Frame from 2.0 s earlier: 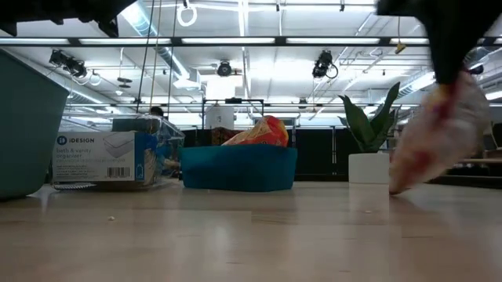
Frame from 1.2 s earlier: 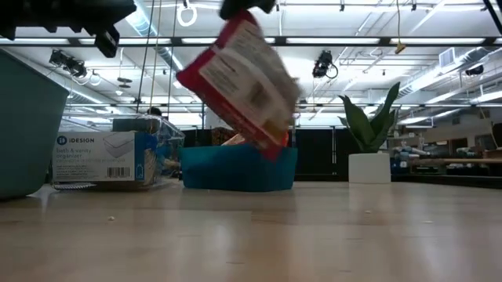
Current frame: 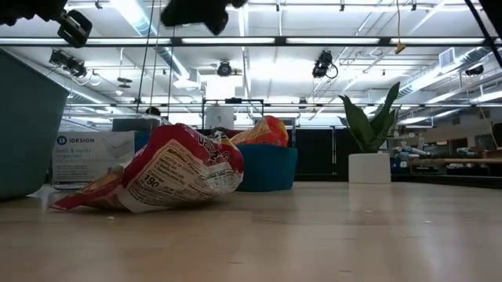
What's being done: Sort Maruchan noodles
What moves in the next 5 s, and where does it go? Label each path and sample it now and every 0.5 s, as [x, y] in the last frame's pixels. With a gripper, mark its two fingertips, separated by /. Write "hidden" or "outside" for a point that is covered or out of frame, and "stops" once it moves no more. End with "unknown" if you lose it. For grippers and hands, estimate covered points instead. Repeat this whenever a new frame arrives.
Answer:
red Maruchan noodle packet: [162, 170] [162, 170] [158, 171] [147, 140] [111, 27] hidden hidden hidden [35, 6] [36, 19] [36, 34]
robot's right gripper: [169, 16]/[168, 20] [207, 111]/[188, 107] [182, 155]/[172, 143] [160, 105]/[159, 104] outside outside outside outside outside outside outside

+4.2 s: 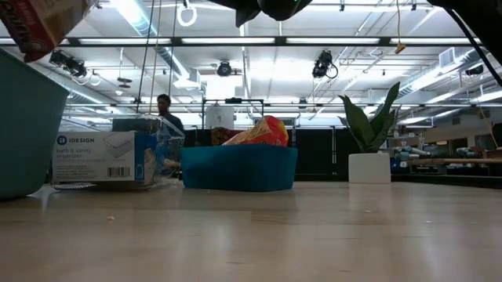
red Maruchan noodle packet: [35, 9] [37, 25] [34, 39] hidden hidden hidden hidden hidden hidden hidden hidden
red Maruchan noodle packet: hidden hidden hidden hidden hidden hidden hidden hidden hidden [379, 124] [199, 70]
robot's right gripper: outside outside outside outside [225, 31]/[222, 45] outside/[493, 114] outside outside outside [303, 61]/[303, 62] [187, 8]/[187, 10]

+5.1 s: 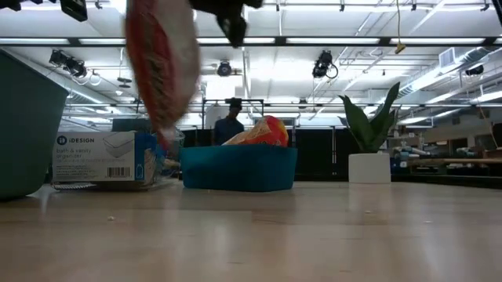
red Maruchan noodle packet: [162, 60] [110, 60] [58, 61] [6, 61] stops
robot's left gripper: outside outside outside outside outside outside outside [115, 34]/[113, 31] [116, 46]/[114, 42] [112, 54]/[110, 51] [112, 54]/[110, 51]
robot's right gripper: outside outside outside [3, 48]/[16, 59] [26, 2]/[43, 21] [170, 57]/[175, 62] [255, 62]/[258, 67] [345, 73]/[344, 80] [378, 77]/[377, 85] [379, 68]/[377, 77] [379, 68]/[377, 77]

